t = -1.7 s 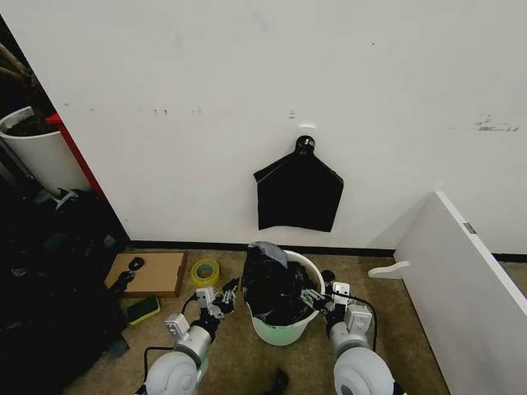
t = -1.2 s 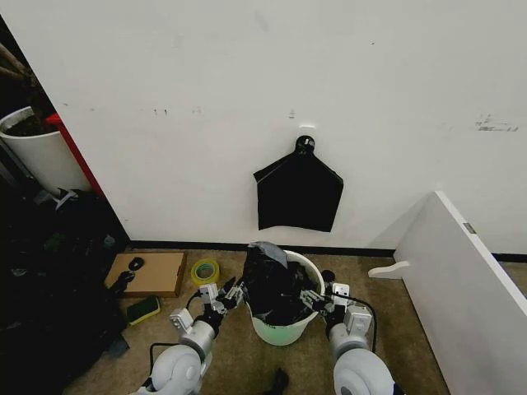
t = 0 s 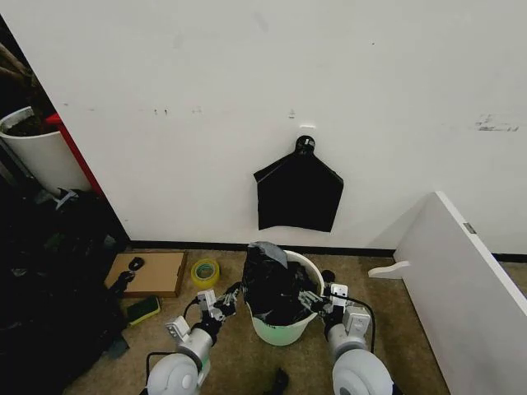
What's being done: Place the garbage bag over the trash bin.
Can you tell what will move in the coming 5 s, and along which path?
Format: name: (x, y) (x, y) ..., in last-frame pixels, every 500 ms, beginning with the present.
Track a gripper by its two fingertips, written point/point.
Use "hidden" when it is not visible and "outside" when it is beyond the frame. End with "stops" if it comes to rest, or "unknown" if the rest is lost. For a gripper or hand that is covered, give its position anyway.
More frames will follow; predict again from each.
robot's left gripper: (238, 283)/(240, 282) (237, 281)/(250, 278) (242, 278)/(245, 278) (241, 278)/(241, 278) (230, 282)/(230, 282) (235, 284)/(236, 284) (224, 287)/(234, 285) (219, 291)/(244, 289) (242, 282)/(270, 282) (233, 282)/(262, 279) (233, 285)/(261, 280)
robot's right gripper: (334, 286)/(304, 281) (334, 286)/(304, 282) (334, 287)/(303, 282) (333, 287)/(303, 282) (334, 286)/(304, 281) (335, 284)/(304, 279) (336, 284)/(305, 278) (337, 282)/(306, 277) (342, 282)/(311, 276) (345, 284)/(314, 278) (345, 286)/(314, 280)

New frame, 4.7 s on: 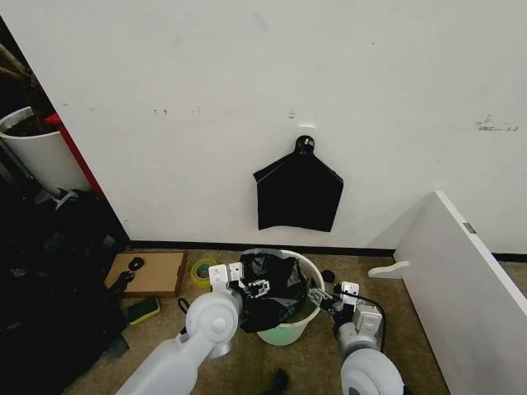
black garbage bag: (268, 289) (268, 289) (268, 289) (268, 289) (270, 288) (267, 289) (262, 282) (258, 275) (258, 280) stops
white plastic trash bin: (284, 297) (284, 297) (284, 297) (284, 297) (283, 297) (282, 297) (279, 286) (277, 276) (278, 282) (278, 287) (275, 291)
robot's left gripper: (238, 285)/(265, 280) (230, 285)/(258, 279) (235, 289)/(262, 283) (238, 291)/(258, 286) (246, 293)/(252, 292) (247, 292)/(247, 292) (241, 269)/(241, 269) (241, 267)/(241, 267) (242, 270)/(242, 270) (241, 273)/(242, 273) (239, 275)/(239, 275)
robot's right gripper: (345, 284)/(314, 278) (344, 286)/(313, 280) (345, 286)/(313, 280) (344, 286)/(313, 280) (345, 287)/(314, 281) (345, 287)/(313, 280) (348, 264)/(314, 259) (319, 270)/(284, 273) (302, 273)/(274, 278) (297, 272)/(287, 274) (296, 269)/(295, 269)

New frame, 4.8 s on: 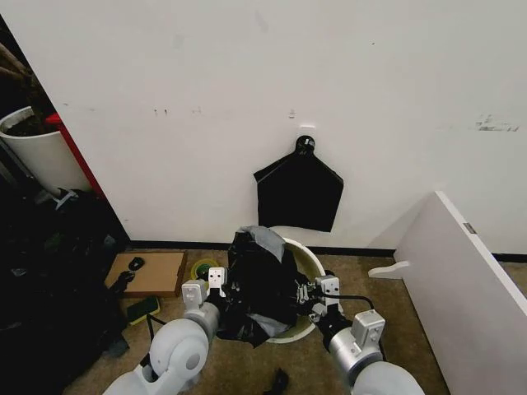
black garbage bag: (259, 285) (264, 280) (268, 279) (273, 281) (274, 281) (272, 274) (270, 261) (272, 260) (274, 264) stops
white plastic trash bin: (277, 290) (274, 294) (272, 296) (273, 296) (273, 293) (271, 285) (272, 272) (275, 269) (277, 273) stops
robot's left gripper: (240, 275)/(240, 275) (235, 277)/(235, 277) (234, 276)/(234, 276) (234, 275)/(234, 275) (235, 275)/(235, 275) (233, 275)/(233, 275) (235, 264)/(235, 264) stops
robot's right gripper: (294, 271)/(294, 271) (309, 254)/(309, 254) (323, 255)/(323, 255) (332, 263)/(332, 263) (336, 271)/(336, 271) (337, 259)/(323, 259) (329, 300)/(300, 292) (293, 300)/(270, 286) (286, 299)/(265, 286) (280, 294)/(269, 288) (277, 295)/(277, 295)

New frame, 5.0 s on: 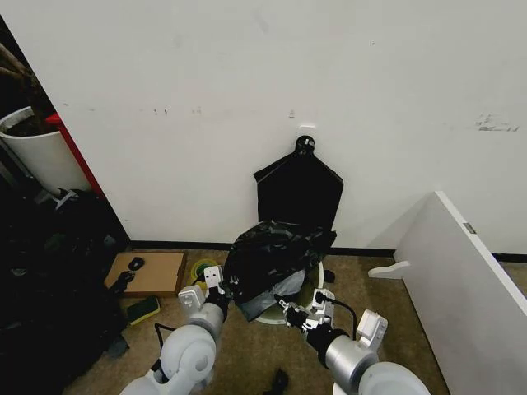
black garbage bag: (273, 266) (269, 259) (268, 260) (270, 263) (273, 268) (271, 270) (263, 266) (259, 264) (252, 278) (252, 290) (260, 299)
white plastic trash bin: (275, 274) (268, 261) (267, 260) (269, 263) (272, 268) (271, 270) (263, 266) (259, 265) (254, 274) (258, 279) (269, 283)
robot's left gripper: (238, 267)/(238, 267) (231, 258)/(231, 258) (230, 256)/(231, 256) (235, 265)/(235, 265) (238, 274)/(238, 274) (234, 273)/(234, 273) (230, 269)/(230, 269) (227, 265)/(227, 265) (214, 261)/(214, 261) (223, 253)/(223, 253) (235, 257)/(235, 257)
robot's right gripper: (277, 295)/(277, 295) (288, 308)/(288, 308) (296, 317)/(296, 317) (306, 311)/(306, 311) (313, 305)/(313, 305) (318, 309)/(313, 308) (330, 312)/(308, 308) (318, 313)/(289, 321) (345, 284)/(319, 286) (338, 267)/(315, 272) (324, 257)/(305, 260)

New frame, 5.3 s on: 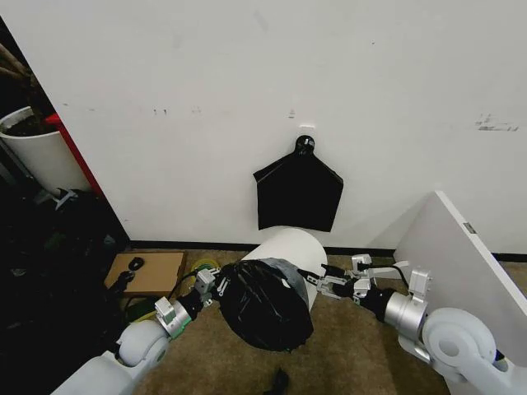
black garbage bag: (266, 304) (267, 307) (269, 309) (274, 309) (274, 305) (272, 306) (270, 290) (279, 272) (294, 272) (304, 282) (306, 290)
white plastic trash bin: (274, 287) (276, 290) (277, 292) (282, 296) (279, 292) (278, 294) (274, 283) (280, 271) (294, 273) (304, 282) (306, 290)
robot's left gripper: (240, 260)/(240, 260) (243, 262)/(243, 262) (243, 263)/(244, 263) (248, 267)/(248, 267) (243, 262)/(243, 263) (242, 266)/(242, 266) (238, 262)/(238, 262) (244, 253)/(244, 253) (259, 260)/(259, 260) (265, 267)/(265, 267) (266, 269)/(266, 269)
robot's right gripper: (322, 264)/(302, 269) (306, 274)/(295, 278) (300, 276)/(300, 276) (311, 264)/(311, 264) (318, 262)/(313, 263) (313, 264)/(297, 274) (331, 251)/(308, 256) (320, 261)/(297, 266) (306, 277)/(301, 278) (300, 281)/(300, 281) (295, 284)/(295, 284)

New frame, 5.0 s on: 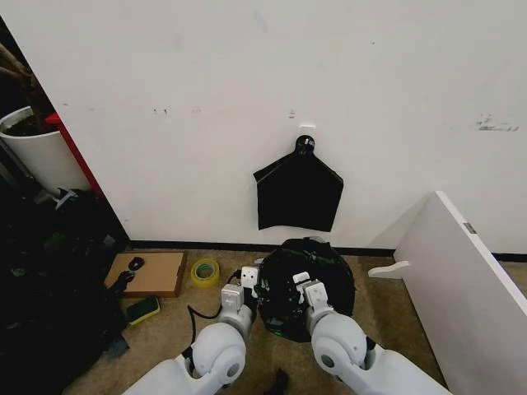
black garbage bag: (306, 290) (310, 293) (310, 295) (305, 293) (303, 295) (302, 300) (300, 296) (299, 298) (296, 299) (288, 284) (276, 270)
white plastic trash bin: (306, 290) (309, 293) (310, 295) (305, 294) (304, 297) (304, 301) (301, 298) (300, 300) (298, 299) (288, 285) (276, 271)
robot's left gripper: (266, 269)/(266, 269) (268, 273)/(268, 273) (267, 273)/(267, 273) (265, 273)/(265, 273) (261, 272)/(261, 272) (262, 279)/(262, 279) (260, 274)/(260, 274) (260, 275)/(260, 275) (260, 276)/(260, 276) (246, 263)/(246, 263) (240, 261)/(241, 261)
robot's right gripper: (295, 284)/(295, 284) (293, 284)/(293, 284) (294, 280)/(294, 280) (297, 281)/(297, 281) (289, 273)/(289, 273) (296, 266)/(296, 266) (300, 272)/(300, 272) (293, 284)/(293, 284) (296, 286)/(296, 287) (286, 273)/(286, 273) (284, 264)/(268, 273)

